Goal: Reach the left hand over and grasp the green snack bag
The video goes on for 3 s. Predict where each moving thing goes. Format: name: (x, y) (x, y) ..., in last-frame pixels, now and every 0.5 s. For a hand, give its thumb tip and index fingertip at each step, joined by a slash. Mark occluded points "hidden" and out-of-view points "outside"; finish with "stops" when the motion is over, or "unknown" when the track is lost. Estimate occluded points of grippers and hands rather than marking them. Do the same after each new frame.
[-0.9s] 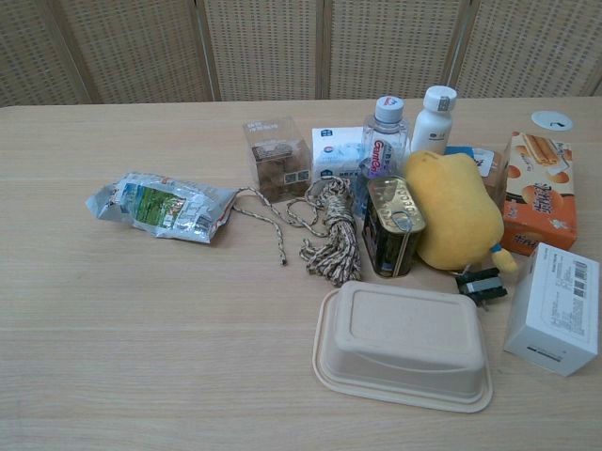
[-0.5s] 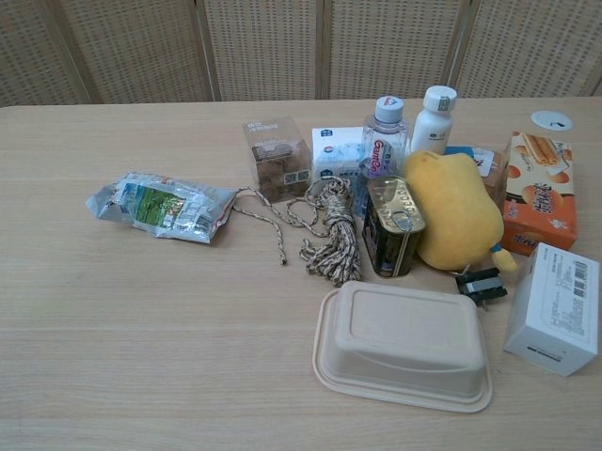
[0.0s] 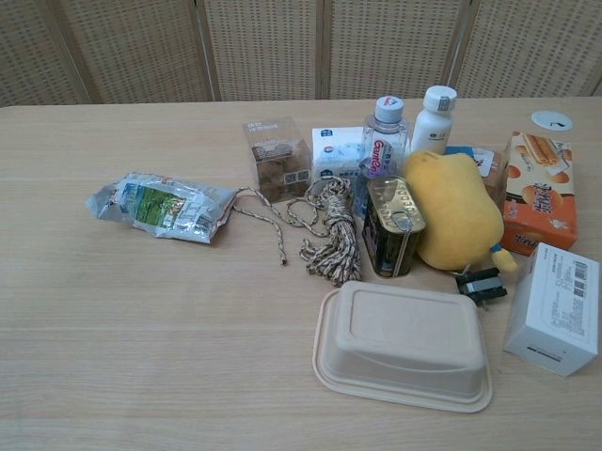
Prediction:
green snack bag: (163, 207) (163, 207) (163, 207) (163, 210) (151, 209) (141, 171) hidden
left robot hand: outside (45, 204)/(86, 112) (108, 224)/(147, 145) (151, 233)/(181, 163) (169, 223)/(171, 172) (167, 186)/(162, 129) outside

